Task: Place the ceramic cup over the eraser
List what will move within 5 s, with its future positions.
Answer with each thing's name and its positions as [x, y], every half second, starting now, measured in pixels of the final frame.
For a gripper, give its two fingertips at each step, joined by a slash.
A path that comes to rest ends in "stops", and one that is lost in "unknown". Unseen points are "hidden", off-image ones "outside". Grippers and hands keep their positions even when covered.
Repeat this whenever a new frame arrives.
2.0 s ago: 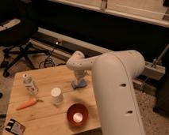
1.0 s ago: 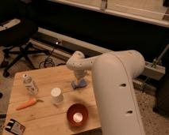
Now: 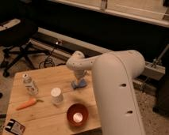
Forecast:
white cup: [57, 96] [57, 96] [57, 96] [57, 96] [57, 96] [57, 96] [57, 96] [57, 96] [57, 96] [57, 95] [60, 91]
robot's right gripper: [76, 84]/[88, 74] [73, 84]/[85, 73] [68, 88]/[79, 75] [63, 91]/[72, 76] [61, 94]/[70, 78] [57, 95]/[64, 78] [55, 97]/[61, 80] [52, 98]/[58, 80] [52, 99]/[57, 81] [53, 95]/[57, 85] [56, 89]/[56, 87]

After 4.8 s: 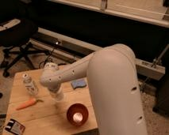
white cup: [57, 93] [63, 88] [63, 88] [58, 88] [53, 90] [47, 94] [39, 96] [31, 100] [24, 104] [19, 109] [16, 112]
robot's right gripper: [55, 92]/[56, 88] [60, 83]/[61, 82] [61, 82]/[61, 80] [61, 82]/[61, 80] [50, 84]/[51, 82] [44, 88]/[44, 86] [36, 91]/[36, 89] [26, 94]/[26, 91] [17, 100]/[17, 97] [12, 104]/[12, 102] [7, 109]/[6, 106]

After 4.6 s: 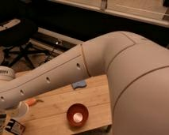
white cup: [18, 110] [15, 113] [13, 115] [11, 118] [11, 122] [10, 124] [10, 124] [11, 123] [13, 124] stops
robot's right gripper: [11, 105]/[11, 103] [6, 110]/[5, 107] [2, 112]/[1, 109] [1, 115]/outside [0, 120]/outside outside outside outside [2, 122]/[1, 119] [5, 130]/[0, 115] [6, 133]/outside

